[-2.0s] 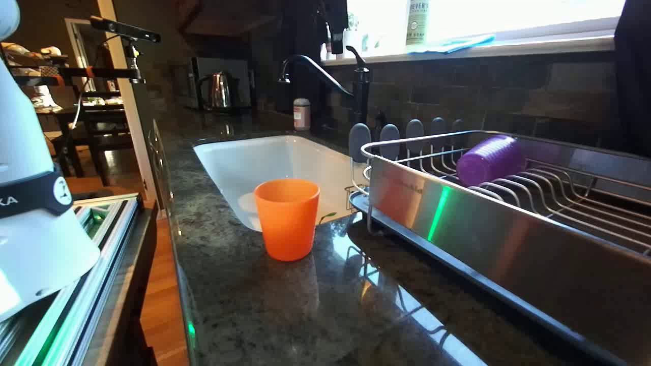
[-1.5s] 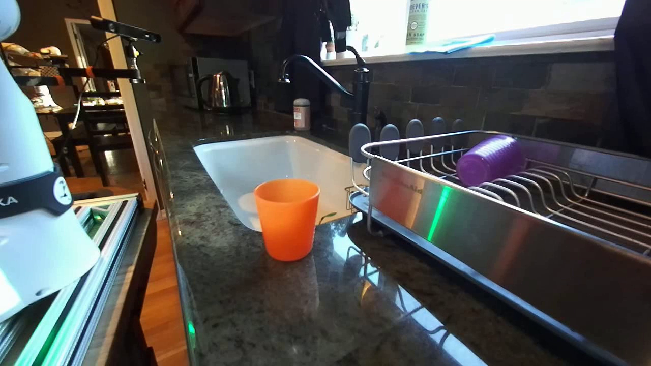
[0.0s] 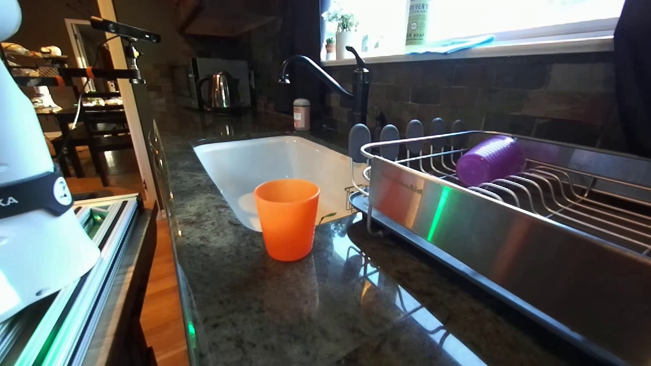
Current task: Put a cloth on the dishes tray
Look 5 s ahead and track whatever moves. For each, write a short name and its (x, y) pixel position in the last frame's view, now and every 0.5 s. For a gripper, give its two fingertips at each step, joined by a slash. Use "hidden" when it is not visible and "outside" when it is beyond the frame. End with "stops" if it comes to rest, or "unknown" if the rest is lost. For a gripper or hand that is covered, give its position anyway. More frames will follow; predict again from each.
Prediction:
blue cloth: (451, 45) (451, 45) (451, 45) (451, 45) (451, 45) (451, 45) (451, 45) (449, 45) (445, 46) (442, 43) (442, 25)
gripper: outside outside outside outside (488, 15)/(452, 22) (489, 16)/(454, 21) (497, 25)/(463, 23) (492, 39)/(461, 34) (486, 45)/(472, 43) (479, 44)/(479, 44) outside

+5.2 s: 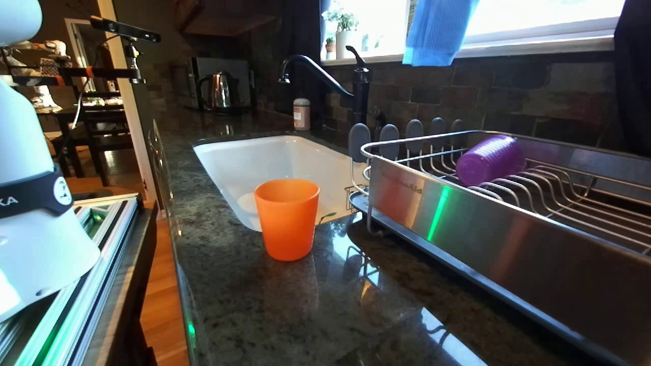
blue cloth: (442, 17) (406, 28) (399, 42) (428, 57) (449, 70) (443, 92) (437, 100) (434, 109) (424, 124) (413, 134) (417, 141)
gripper: outside outside outside outside (496, 14)/(494, 15) (478, 44)/(477, 45) (466, 56)/(465, 56) (463, 60)/(462, 60) (439, 85)/(438, 86) (418, 99)/(417, 99) (423, 104)/(405, 107)

